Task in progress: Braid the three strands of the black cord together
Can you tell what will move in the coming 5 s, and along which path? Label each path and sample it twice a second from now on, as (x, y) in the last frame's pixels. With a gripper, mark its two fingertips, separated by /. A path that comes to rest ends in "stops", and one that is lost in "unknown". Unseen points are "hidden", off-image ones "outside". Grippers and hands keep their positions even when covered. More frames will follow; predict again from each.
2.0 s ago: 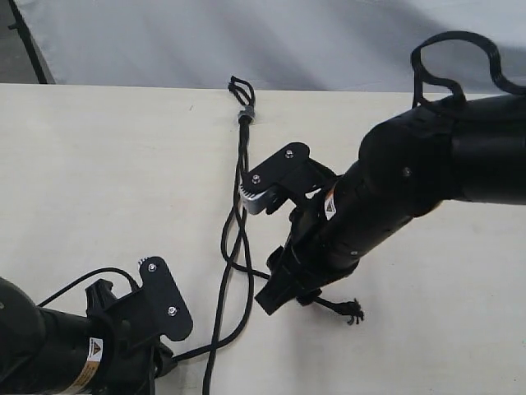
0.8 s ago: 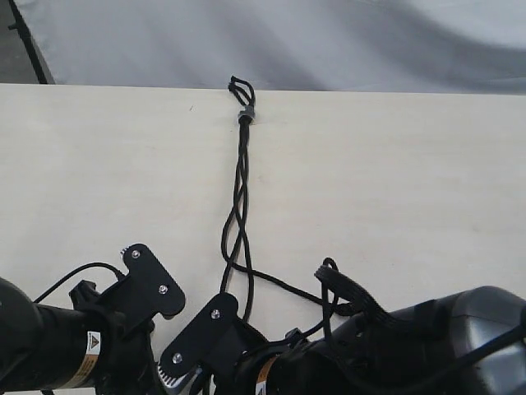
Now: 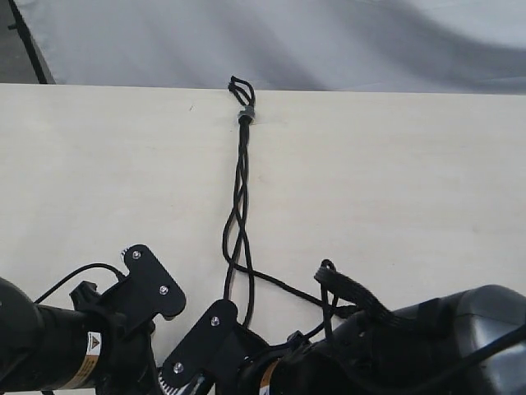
black three-strand cord: (243, 245) (245, 249) (246, 249) (248, 247) (250, 245) (253, 248) (259, 252) (262, 255) (259, 256) (257, 258) (256, 260)
robot's left gripper: (155, 333)/(190, 391) (159, 339)/(189, 391) (178, 373)/(179, 373) (177, 374)/(177, 375) (175, 376)/(175, 377) (176, 379)/(177, 379) (176, 382)/(177, 383) (176, 382)/(177, 383) (177, 383)/(177, 384) stops
robot's right gripper: outside (298, 337)/(298, 336) (299, 337)/(299, 337) (314, 267)/(314, 266) (331, 270)/(331, 270) (365, 325)/(365, 325) outside outside (358, 318)/(358, 317) (350, 358)/(351, 357) (350, 362)/(350, 361)

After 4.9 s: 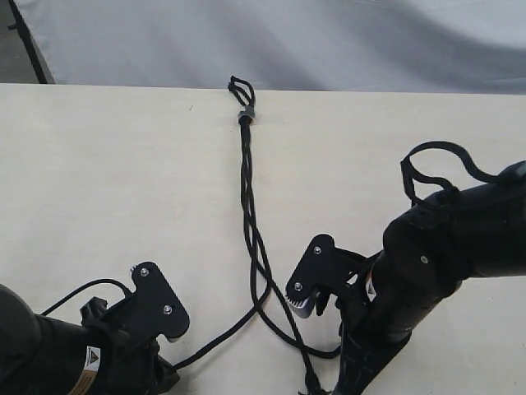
robot's left gripper: (178, 386)/(179, 387) (177, 382)/outside (170, 350)/outside (148, 227)/(180, 270) (18, 127)/(20, 128) outside stops
robot's right gripper: (350, 362)/(350, 361) (340, 388)/(358, 348) (334, 353)/(364, 291) (335, 248)/(381, 182) (340, 226)/(388, 163) (377, 191)/(377, 191) (427, 267)/(427, 266) outside outside outside outside

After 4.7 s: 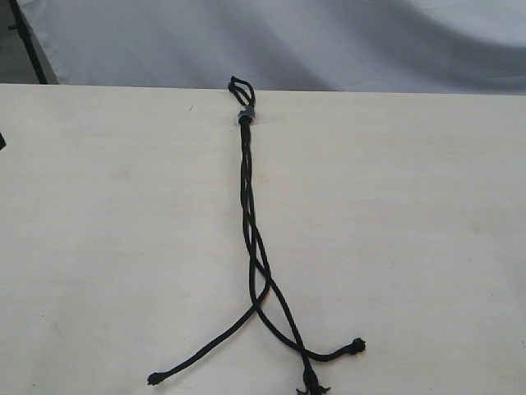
robot's left gripper: outside/(0, 120) outside outside outside outside outside outside stops

